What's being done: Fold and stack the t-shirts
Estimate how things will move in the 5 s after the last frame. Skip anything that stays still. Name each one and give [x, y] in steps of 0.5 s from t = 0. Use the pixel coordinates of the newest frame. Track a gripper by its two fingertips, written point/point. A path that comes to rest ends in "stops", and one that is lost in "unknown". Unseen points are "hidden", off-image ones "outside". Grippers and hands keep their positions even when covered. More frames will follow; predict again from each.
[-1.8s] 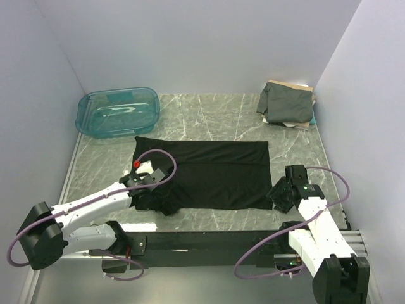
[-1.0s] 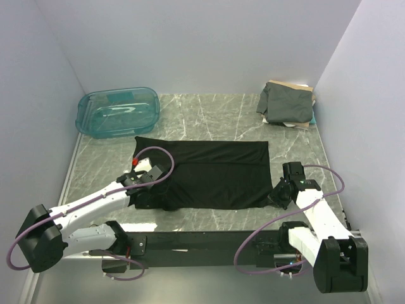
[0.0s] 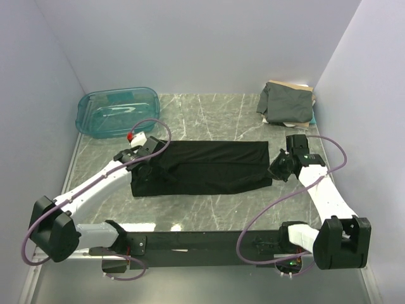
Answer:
black t-shirt: [200, 167] [200, 165] [201, 164] [201, 163] [201, 163] [201, 163] [211, 166] [216, 170] [211, 164] [210, 159] [210, 159]
robot's left gripper: [156, 172]/[156, 172] [157, 158]/[157, 158] [161, 152]/[161, 152] [160, 145]/[163, 145] [152, 138]/[172, 134] [154, 160]/[173, 153] [168, 150]/[186, 144] [204, 129]/[221, 125] [205, 122]/[220, 116] [208, 116]/[222, 110] [214, 106]/[232, 106]
robot's right gripper: [267, 174]/[267, 174] [265, 166]/[265, 166] [263, 165]/[263, 165] [266, 164]/[266, 164] [265, 151]/[275, 161] [234, 143]/[249, 148] [235, 162]/[250, 168] [224, 200]/[238, 205] [202, 217]/[217, 217] [215, 194]/[233, 196] [230, 193]/[247, 199]

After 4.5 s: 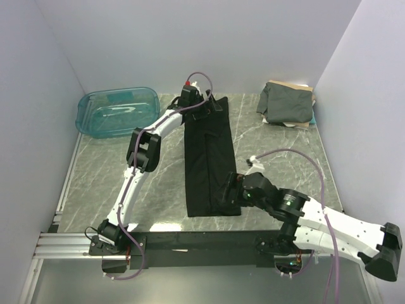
black t-shirt: [210, 159] [210, 159] [210, 159] [210, 159] [210, 159] [210, 159] [210, 156] [209, 146] [209, 139] [209, 137] [209, 135]
robot's left gripper: [208, 116]/[222, 110] [214, 106]/[232, 107] [185, 200]/[204, 200] [186, 209]/[195, 208] [191, 209]/[191, 209] [191, 209]/[191, 209] [192, 205]/[192, 205] [197, 180]/[197, 180] [191, 155]/[191, 155] [189, 143]/[189, 143] [189, 137]/[190, 137]
robot's right gripper: [215, 194]/[233, 196] [230, 193]/[247, 199] [234, 193]/[251, 199] [232, 197]/[249, 203] [234, 200]/[246, 205] [233, 208]/[238, 210] [236, 198]/[236, 198] [235, 174]/[235, 174] [232, 153]/[232, 153] [229, 142]/[229, 142] [227, 135]/[227, 135]

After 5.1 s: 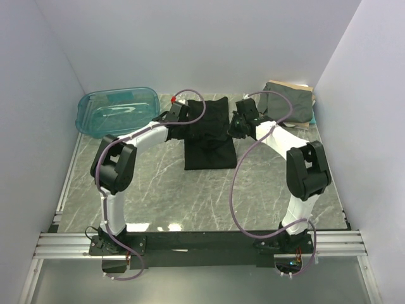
black t-shirt: [209, 135] [209, 135] [209, 135] [209, 135] [209, 135] [209, 135] [209, 135] [209, 135] [209, 142] [208, 168] [207, 165]
robot's left gripper: [188, 136]/[192, 136] [178, 135]/[197, 133] [163, 166]/[182, 160] [161, 171]/[179, 164] [171, 173]/[185, 168] [180, 168]/[186, 166] [187, 165]/[188, 164] [189, 163]/[189, 163] [188, 171]/[188, 171] [186, 201]/[186, 201] [182, 195]/[182, 195]
robot's right gripper: [227, 134]/[228, 134] [220, 132]/[234, 137] [195, 143]/[209, 146] [193, 118]/[206, 121] [227, 141]/[241, 147] [231, 158]/[242, 162] [231, 161]/[239, 165] [234, 165]/[236, 166] [237, 171]/[237, 171] [239, 197]/[239, 197] [241, 188]/[241, 188]

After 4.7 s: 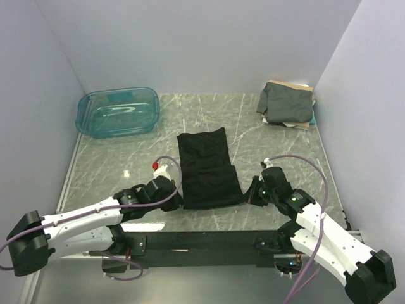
black t-shirt: [208, 171] [206, 161] [205, 153] [204, 149] [203, 146] [204, 144] [204, 144] [204, 144] [206, 142] [223, 131] [245, 117]
robot's left gripper: [185, 202]/[185, 202] [183, 179]/[183, 179] [175, 153]/[175, 153] [174, 136]/[174, 136] [175, 130]/[175, 130] [165, 124]/[183, 118] [152, 139]/[170, 130] [130, 152]/[146, 140] [126, 154]/[141, 139] [124, 153]/[139, 139] [121, 153]/[137, 138]
robot's right gripper: [242, 198]/[242, 198] [242, 174]/[242, 174] [236, 149]/[236, 149] [233, 132]/[233, 132] [229, 126]/[229, 126] [226, 117]/[238, 121] [221, 133]/[234, 135] [221, 143]/[231, 144] [221, 141]/[221, 141] [241, 121]/[241, 121] [265, 94]/[265, 94]

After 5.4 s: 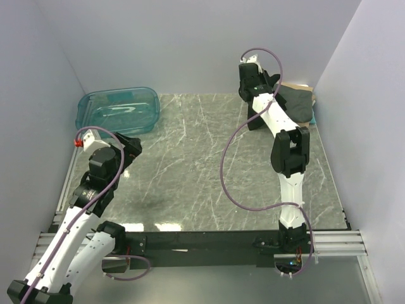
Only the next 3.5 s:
black t-shirt: [265, 105] [272, 102] [281, 98] [286, 99] [288, 101] stops
robot's right gripper: [272, 88]/[272, 88] [278, 79]/[278, 79] [291, 74]/[291, 74] [304, 82]/[304, 82] [300, 98]/[312, 99] [306, 95]/[323, 100] [292, 91]/[313, 98] [271, 152]/[288, 159]

